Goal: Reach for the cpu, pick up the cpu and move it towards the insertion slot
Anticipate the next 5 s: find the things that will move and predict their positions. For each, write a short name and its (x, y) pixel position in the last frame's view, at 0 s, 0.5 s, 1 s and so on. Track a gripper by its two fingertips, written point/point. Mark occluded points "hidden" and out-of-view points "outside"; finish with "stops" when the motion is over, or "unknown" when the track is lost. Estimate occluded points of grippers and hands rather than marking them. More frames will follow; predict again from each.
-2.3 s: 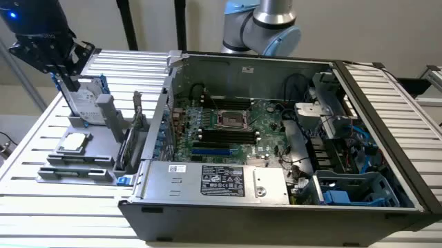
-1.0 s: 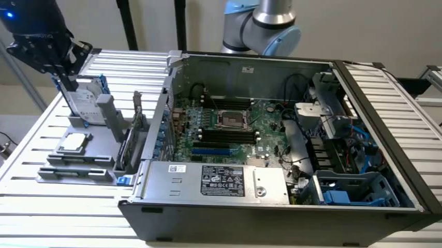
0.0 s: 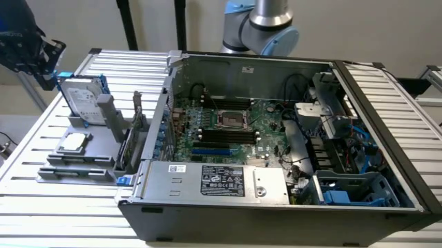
gripper: (51, 88)/(50, 88) (42, 87)/(42, 87) (42, 87)/(42, 87) (43, 87)/(41, 87) (49, 87)/(34, 86) (55, 87)/(28, 86) (58, 89)/(29, 89) (60, 93)/(31, 92) (62, 97)/(33, 96) (63, 102)/(35, 101) (64, 106)/(36, 106)

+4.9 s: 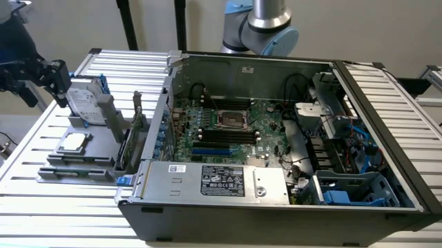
gripper: (64, 105)/(36, 105) (65, 110)/(37, 110) (66, 114)/(38, 114) (68, 118)/(40, 117) (70, 121)/(43, 120) (71, 124)/(45, 123) (73, 126)/(47, 126) (75, 129)/(49, 128) (77, 131)/(52, 131) (79, 133)/(54, 132) (80, 134)/(56, 133)

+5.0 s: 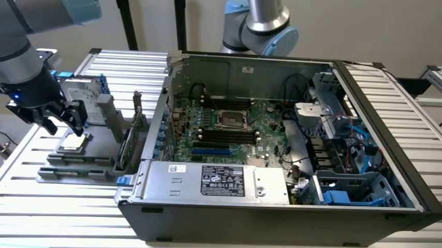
gripper: (80, 134)/(56, 133) (81, 136)/(57, 135) (82, 138)/(59, 137) (83, 139)/(60, 138) stops

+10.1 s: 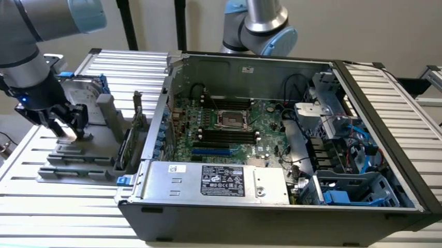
square silver CPU: (70, 135) (65, 129) (61, 123) (58, 116) (58, 109) (62, 101) (69, 95) (77, 89) (86, 84) (97, 83) (109, 82)
gripper: (81, 136)/(62, 135) (77, 130)/(58, 129) (74, 124)/(54, 123) (70, 117)/(50, 115) (71, 109)/(49, 108) (76, 102)/(54, 100) (83, 94)/(60, 92) (92, 88)/(68, 86) (102, 85)/(79, 83) (113, 83)/(90, 81) (125, 82)/(101, 80)

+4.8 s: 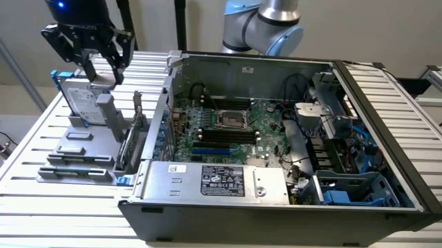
square silver CPU: (104, 82) (116, 81) (129, 81) (141, 82) (153, 82) (166, 82) (178, 81) (190, 80) (201, 79) (212, 80) (223, 81)
gripper: (120, 82)/(96, 80) (132, 82)/(108, 80) (144, 82)/(120, 80) (156, 82)/(132, 81) (168, 83)/(144, 81) (180, 83)/(156, 81) (191, 83)/(168, 81) (203, 81)/(179, 79) (214, 81)/(190, 79) (225, 82)/(202, 80) (235, 83)/(213, 82)

